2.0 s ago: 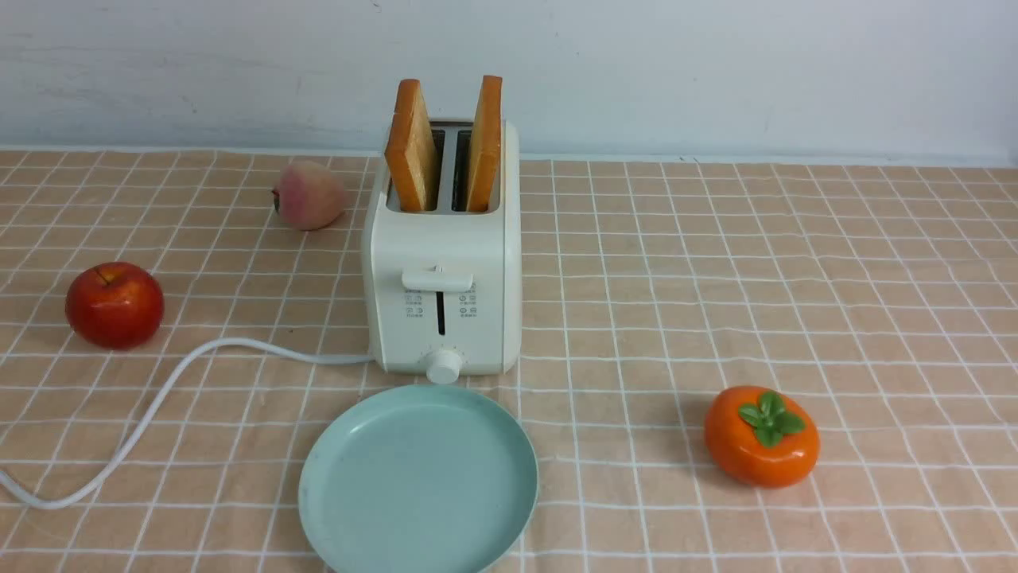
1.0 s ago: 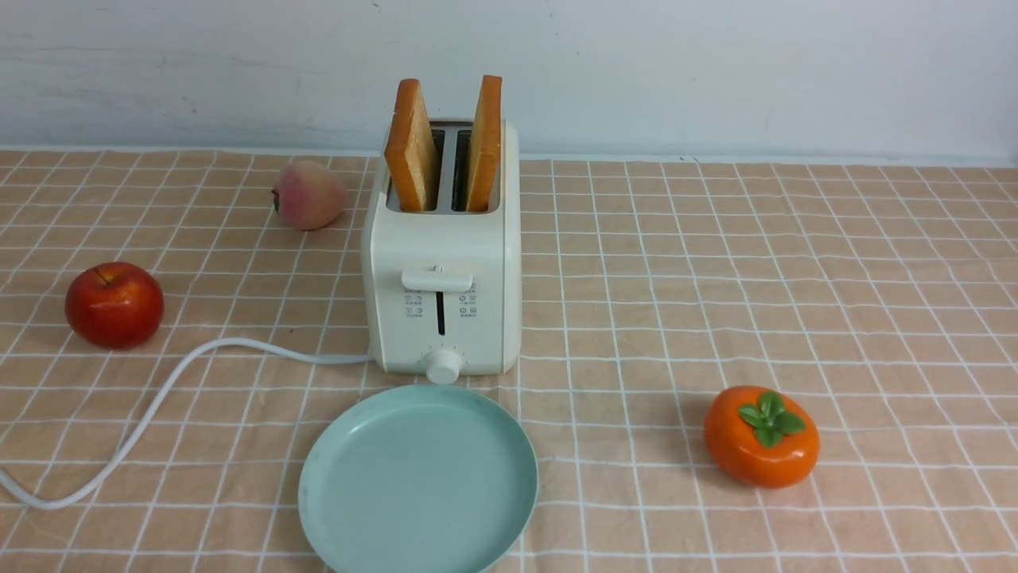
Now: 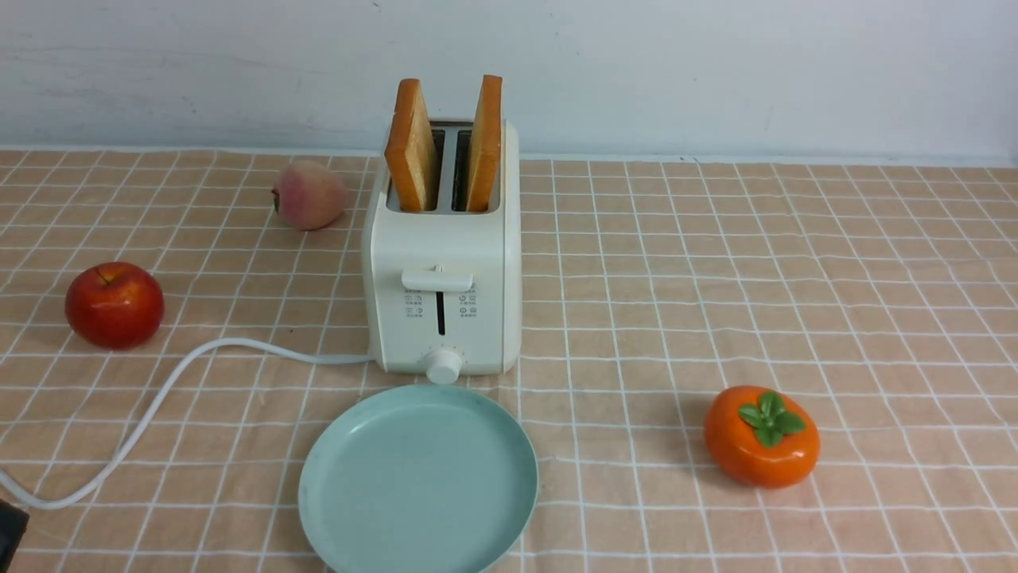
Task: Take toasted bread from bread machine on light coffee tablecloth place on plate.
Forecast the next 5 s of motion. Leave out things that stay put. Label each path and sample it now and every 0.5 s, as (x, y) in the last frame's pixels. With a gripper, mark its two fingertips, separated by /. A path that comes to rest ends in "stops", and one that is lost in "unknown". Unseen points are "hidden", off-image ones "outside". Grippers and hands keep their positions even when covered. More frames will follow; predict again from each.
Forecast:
toasted bread slice: (412, 153) (412, 153) (412, 153) (412, 153) (412, 153) (395, 102) (367, 139) (428, 411) (411, 464) (407, 489) (407, 489)
robot's left gripper: outside outside (205, 290)/(205, 290) (397, 139)/(398, 139) (379, 134)/(450, 136) (396, 136)/(408, 135) (287, 97)/(304, 94) (411, 427)/(423, 423) (386, 471)/(429, 460) (164, 422)/(179, 420) outside
robot's right gripper: outside outside outside outside outside outside (998, 543)/(1006, 544) (996, 541)/(1007, 543) (997, 515)/(1011, 517) (835, 297)/(869, 308) (526, 128)/(566, 135)

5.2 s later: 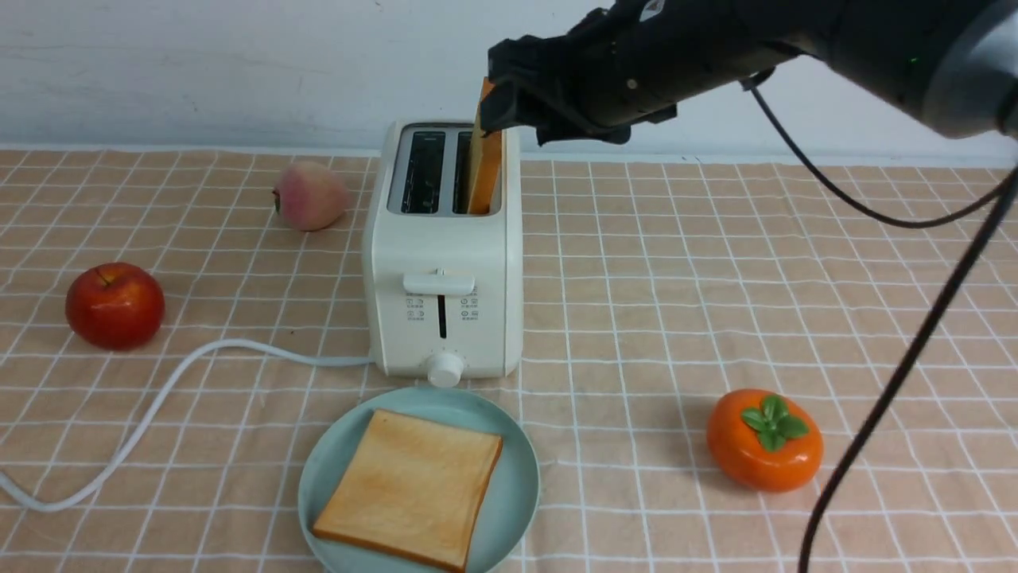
toasted bread slice: (484, 151) (484, 151) (484, 151) hidden hidden hidden (463, 387) (420, 453) (447, 473) stops
robot's right gripper: (487, 116)/(538, 125) (482, 126)/(510, 132) outside (471, 116)/(542, 122) (496, 64)/(510, 65) outside (490, 361)/(501, 360) (433, 425)/(458, 430) (547, 325)/(589, 336) (871, 174)/(872, 174) outside

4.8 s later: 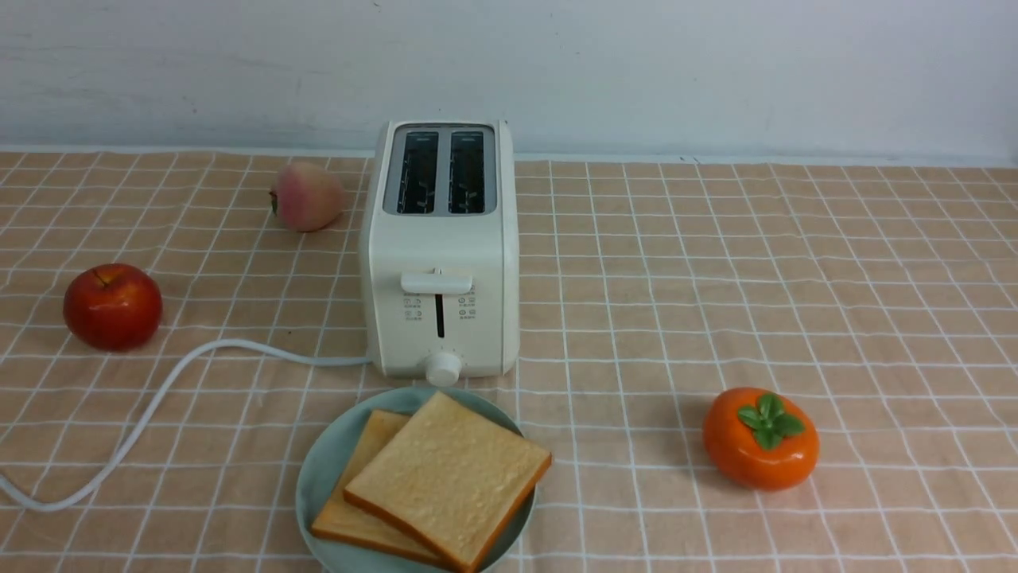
robot's right gripper: outside outside outside outside outside/(1016, 571) outside outside outside outside outside outside

